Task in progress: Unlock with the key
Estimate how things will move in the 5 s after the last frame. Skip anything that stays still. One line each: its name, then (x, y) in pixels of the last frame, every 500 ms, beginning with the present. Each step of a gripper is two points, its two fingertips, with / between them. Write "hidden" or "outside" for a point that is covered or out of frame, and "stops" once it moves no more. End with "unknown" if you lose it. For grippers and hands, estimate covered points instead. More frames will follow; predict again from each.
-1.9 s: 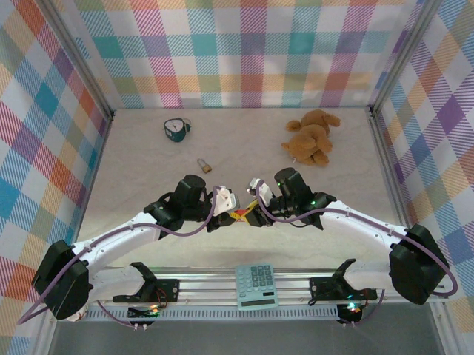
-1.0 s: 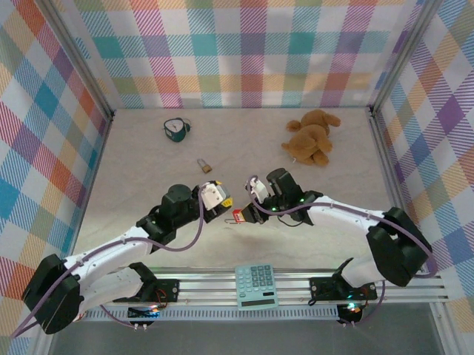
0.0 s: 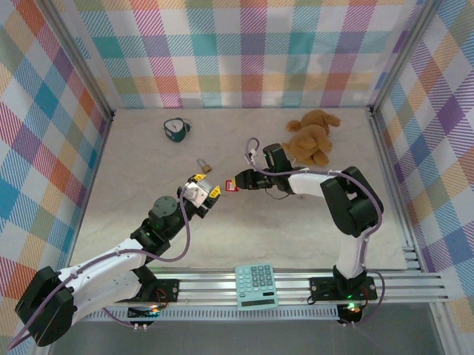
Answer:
red padlock: (227, 186) (234, 181) stops
robot's left gripper: (206, 176)/(217, 186) (206, 177)/(217, 186) (206, 177)/(218, 187) (196, 171)/(222, 185) (183, 187)/(206, 187) (172, 200)/(197, 193) (173, 202)/(197, 194) (173, 203)/(197, 196) (175, 204)/(199, 196) (182, 202)/(206, 196) (183, 202)/(207, 196)
robot's right gripper: (234, 182)/(237, 182) (241, 178)/(244, 179) (243, 177)/(251, 180) (264, 166)/(276, 168) (306, 191)/(315, 194) (302, 195)/(310, 200) (302, 194)/(308, 198) stops

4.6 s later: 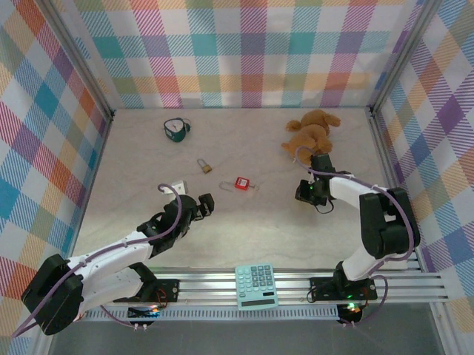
small silver key: hidden hidden hidden hidden (299, 197) hidden hidden hidden (250, 195) stops
robot's left gripper: (183, 202)/(206, 196) (183, 202)/(207, 195) (183, 201)/(207, 195) (184, 201)/(207, 195) (183, 201)/(207, 195) (192, 199)/(210, 198) (227, 193)/(240, 204) (244, 191)/(254, 204) (248, 192)/(254, 201) (248, 193)/(252, 198) (248, 191)/(251, 196)
robot's right gripper: (299, 197)/(305, 199) (302, 196)/(305, 198) (302, 196)/(306, 197) (304, 198)/(308, 199) (305, 197)/(305, 197) (285, 183)/(285, 183) (265, 180)/(266, 180) (254, 185)/(255, 185) (249, 186)/(250, 186) stops

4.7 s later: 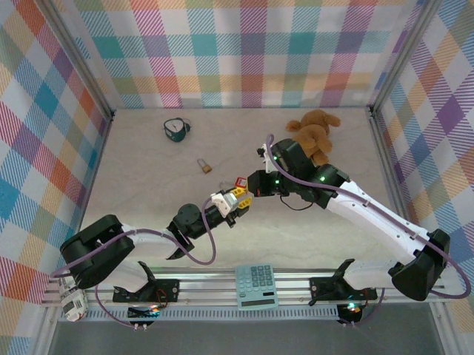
small silver key: (248, 195) (248, 194) (247, 194) (247, 194) (245, 193) (243, 195) (250, 179) (258, 181) stops
robot's left gripper: (248, 191)/(252, 198) (249, 192)/(250, 194) (249, 193)/(249, 193) (246, 194)/(246, 194) (244, 195)/(244, 195) (238, 197)/(238, 197) (244, 182)/(244, 182) (253, 181)/(253, 181) (255, 185)/(255, 185) (256, 181)/(256, 181) (251, 181)/(251, 181)
robot's right gripper: (247, 185)/(248, 185) (247, 185)/(248, 185) (248, 184)/(248, 184) (249, 183)/(250, 183) (249, 182)/(255, 181) (259, 180)/(271, 185) (261, 175)/(270, 181) (266, 172)/(275, 178) (265, 174)/(270, 182) (257, 174)/(259, 181) (255, 178)/(256, 182)

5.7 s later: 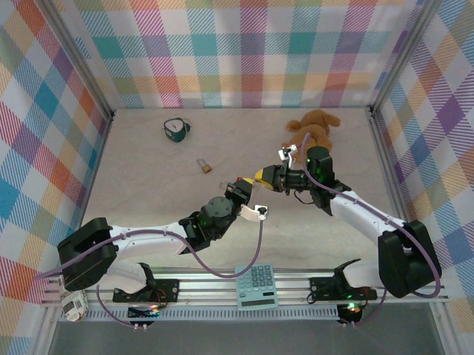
small silver key: (256, 180) (255, 179) (256, 175) (258, 171) (261, 173) (264, 179) (268, 185) (269, 189) stops
robot's left gripper: (250, 180)/(250, 180) (250, 180)/(250, 180) (250, 175)/(248, 183) (238, 161)/(242, 174) (186, 125)/(207, 134) (182, 149)/(202, 148) (199, 148)/(216, 147) (199, 158)/(216, 157) (196, 173)/(211, 173) (202, 163)/(217, 162) (200, 163)/(214, 162)
robot's right gripper: (256, 176)/(257, 178) (257, 176)/(258, 177) (259, 171)/(259, 171) (261, 165)/(261, 165) (266, 165)/(266, 165) (269, 173)/(269, 173) (272, 179)/(272, 179) (273, 184)/(273, 184) stops

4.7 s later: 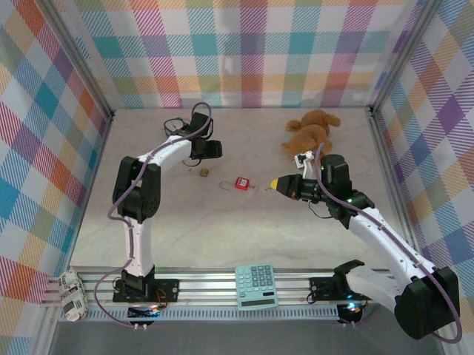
brass padlock: (200, 172) hidden hidden (199, 171) hidden hidden hidden hidden (193, 175) (191, 178) (190, 179)
robot's left gripper: (202, 153)/(217, 152) (197, 170)/(211, 168) (192, 178)/(208, 176) (195, 158)/(212, 157) (191, 161)/(207, 163) (185, 171)/(201, 173) (187, 180)/(202, 180) (184, 172)/(201, 171) (188, 167)/(204, 167) (182, 176)/(198, 176) (186, 175)/(202, 176)

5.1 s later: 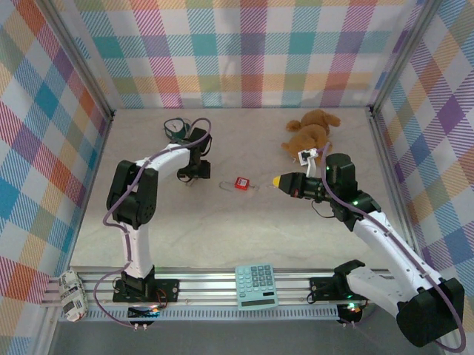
small silver key: (271, 186) (271, 186) (271, 186) (271, 186) (271, 186) (271, 187) (273, 188) (277, 191) (280, 193) stops
brass padlock: (190, 179) (192, 179) (193, 180) (192, 180) (192, 180) (203, 192) (215, 206) (221, 215) (225, 221) stops
robot's left gripper: (188, 174)/(203, 175) (190, 175)/(203, 177) (190, 174)/(201, 176) (189, 176)/(198, 177) (191, 176)/(197, 177) (200, 181)/(205, 182) (220, 206)/(225, 209) (225, 214)/(235, 221) (221, 216)/(230, 223) stops
robot's right gripper: (275, 181)/(275, 181) (275, 181)/(275, 181) (275, 181)/(275, 181) (275, 181)/(275, 181) (275, 181)/(275, 181) (275, 181)/(275, 181) (277, 182)/(277, 182) (283, 186)/(283, 186) (285, 188)/(285, 188) stops

